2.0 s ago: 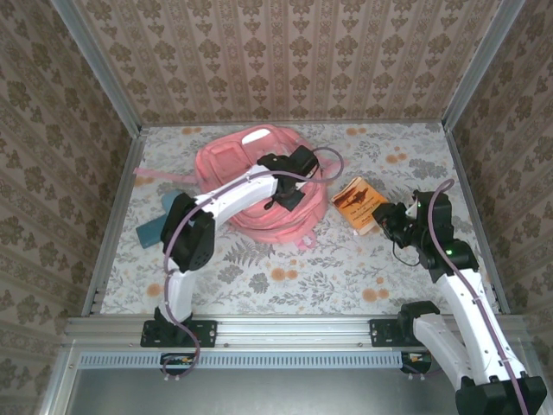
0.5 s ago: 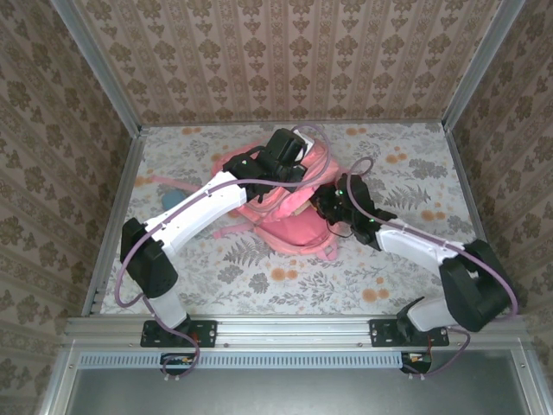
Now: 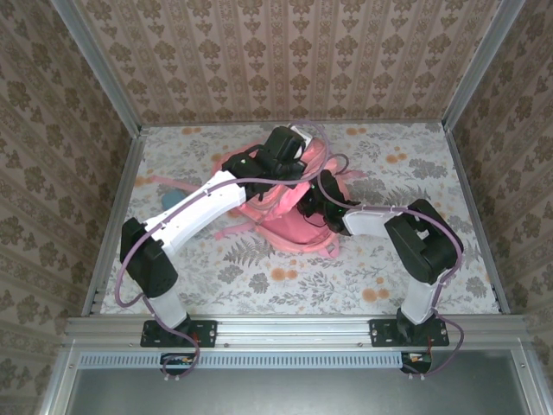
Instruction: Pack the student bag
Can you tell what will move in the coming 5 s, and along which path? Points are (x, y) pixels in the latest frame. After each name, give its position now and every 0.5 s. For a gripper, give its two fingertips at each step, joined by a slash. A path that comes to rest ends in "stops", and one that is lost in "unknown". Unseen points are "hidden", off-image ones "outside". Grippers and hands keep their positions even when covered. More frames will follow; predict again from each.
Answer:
pink backpack: (283, 195) (285, 193) (290, 188) (293, 182) (292, 181) (291, 179) (292, 179) (294, 178) stops
robot's left gripper: (292, 162)/(292, 162) (292, 163)/(292, 163) (310, 164)/(310, 164) (289, 166)/(307, 162) (243, 216)/(255, 209) (263, 225)/(271, 217) (274, 220)/(276, 217) (285, 212)/(286, 210) (289, 212)/(291, 210) stops
robot's right gripper: (287, 183)/(293, 195) (303, 194)/(307, 206) (337, 213)/(342, 223) (343, 228)/(365, 242) (325, 229)/(350, 239) (312, 225)/(337, 234) (310, 229)/(333, 237) (296, 235)/(315, 234) (300, 230)/(311, 229) (296, 221)/(304, 221) (303, 219)/(306, 219)

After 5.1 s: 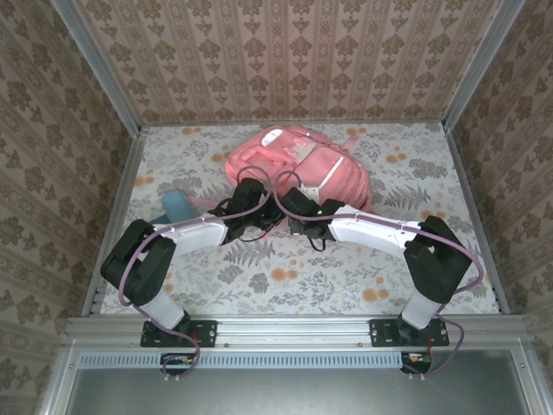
pink backpack: (297, 177) (296, 177) (295, 177) (295, 178) (295, 178) (294, 179) (288, 180) (279, 183) (273, 183) stops
robot's left gripper: (290, 211)/(291, 210) (287, 212)/(288, 212) (284, 215)/(285, 214) (283, 215)/(284, 214) (282, 214)/(283, 214) (281, 214)/(282, 213) (271, 213)/(271, 213) (237, 213)/(247, 203) (229, 236)/(240, 221) (250, 236)/(257, 226) (253, 233)/(254, 232)
robot's right gripper: (304, 219)/(306, 219) (334, 226)/(339, 226) (324, 232)/(337, 230) (325, 228)/(332, 226) (330, 224)/(337, 222) (333, 223)/(334, 223) (351, 224)/(351, 224) (312, 235)/(312, 234) (271, 238)/(271, 238) (271, 240)/(272, 240) (303, 235)/(304, 235)

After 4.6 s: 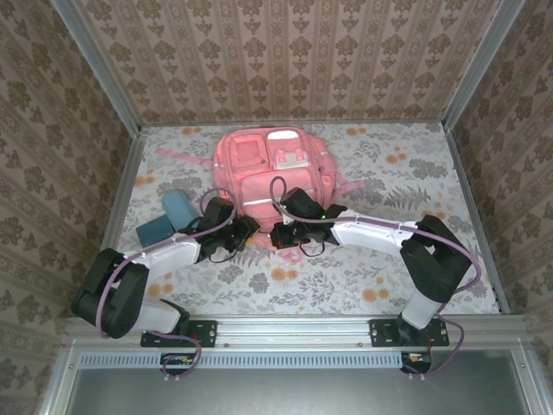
pink backpack: (273, 183) (274, 184) (279, 183) (282, 187) (283, 188) (283, 188) (283, 188) (283, 188) (283, 188) (282, 187) (286, 189)
robot's left gripper: (251, 236)/(257, 228) (253, 232)/(254, 231) (248, 219)/(249, 218) (220, 217)/(233, 206) (251, 234)/(260, 223) (262, 237)/(265, 232) (262, 236)/(263, 233) (262, 236)/(263, 233) (261, 233)/(261, 233) (251, 228)/(251, 228) (238, 227)/(238, 227)
robot's right gripper: (273, 240)/(273, 240) (311, 233)/(311, 233) (307, 230)/(307, 230) (287, 243)/(288, 243) (288, 242)/(288, 242) (291, 243)/(291, 243) (287, 249)/(300, 246) (287, 249)/(294, 247) (294, 245)/(295, 245) (317, 234)/(317, 234) (331, 220)/(332, 220)

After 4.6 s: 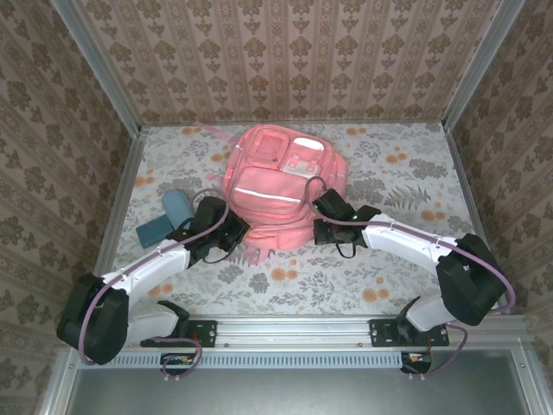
pink backpack: (282, 187) (287, 190) (293, 193) (298, 195) (298, 195) (298, 195) (298, 195) (297, 193) (294, 193) (290, 194) (289, 195)
robot's left gripper: (247, 228)/(247, 228) (237, 228)/(237, 228) (227, 222)/(240, 209) (256, 205)/(284, 204) (279, 207)/(299, 228) (289, 212)/(297, 234) (292, 214)/(295, 234) (294, 217)/(295, 223) (287, 209)/(287, 209) (280, 205)/(280, 206) (279, 205)/(279, 205)
robot's right gripper: (323, 231)/(323, 231) (333, 219)/(334, 219) (347, 219)/(348, 219) (355, 208)/(381, 215) (348, 223)/(373, 235) (347, 220)/(369, 234) (350, 214)/(371, 229) (349, 209)/(371, 222) (340, 194)/(360, 204) (321, 184)/(338, 190) (317, 188)/(332, 193)

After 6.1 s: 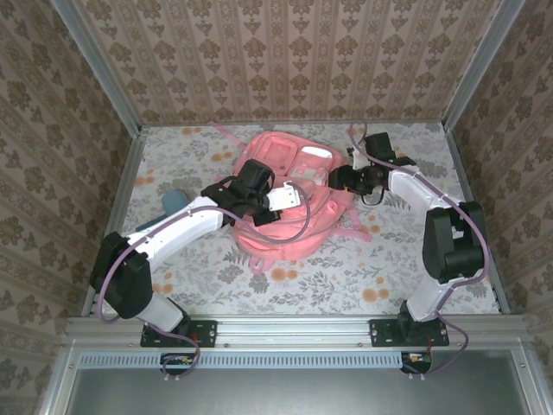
robot's left gripper: (279, 205)/(279, 206) (279, 205)/(279, 206) (279, 205)/(279, 205) (291, 196)/(291, 196) (284, 205)/(284, 205) (274, 210)/(274, 210) stops
robot's right gripper: (329, 184)/(342, 187) (326, 185)/(333, 186) (333, 187)/(333, 187) (320, 203)/(320, 203) (328, 186)/(345, 190) (315, 188)/(329, 194) (315, 193)/(324, 197) (315, 196)/(326, 201) (315, 200)/(324, 204) (321, 200)/(324, 201) (324, 201)/(325, 201)

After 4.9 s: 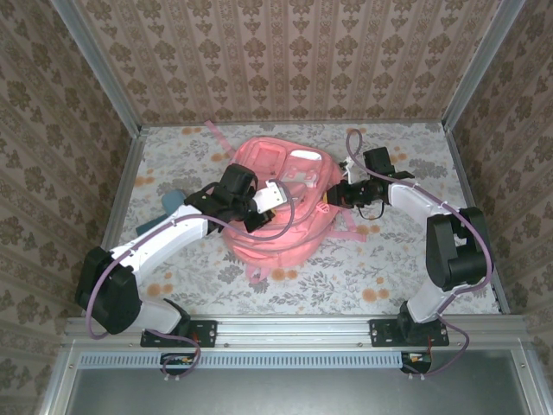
pink backpack: (281, 201) (281, 202) (281, 202) (285, 199) (289, 195) stops
robot's left gripper: (273, 211)/(273, 211) (273, 213)/(273, 213) (273, 214)/(273, 214) (283, 208)/(284, 208) (299, 203)/(299, 203) (301, 195)/(301, 195) (300, 196)/(300, 196) (299, 197)/(300, 197) (274, 190)/(289, 197) (289, 221)/(301, 224) (292, 226)/(300, 227)
robot's right gripper: (324, 201)/(325, 201) (324, 203)/(327, 203) (325, 203)/(326, 203) (314, 224)/(314, 223) (304, 225)/(304, 225) (313, 219)/(323, 221) (318, 199)/(327, 209) (312, 191)/(320, 202) (307, 188)/(315, 200) (306, 192)/(309, 197) (305, 193)/(308, 198)

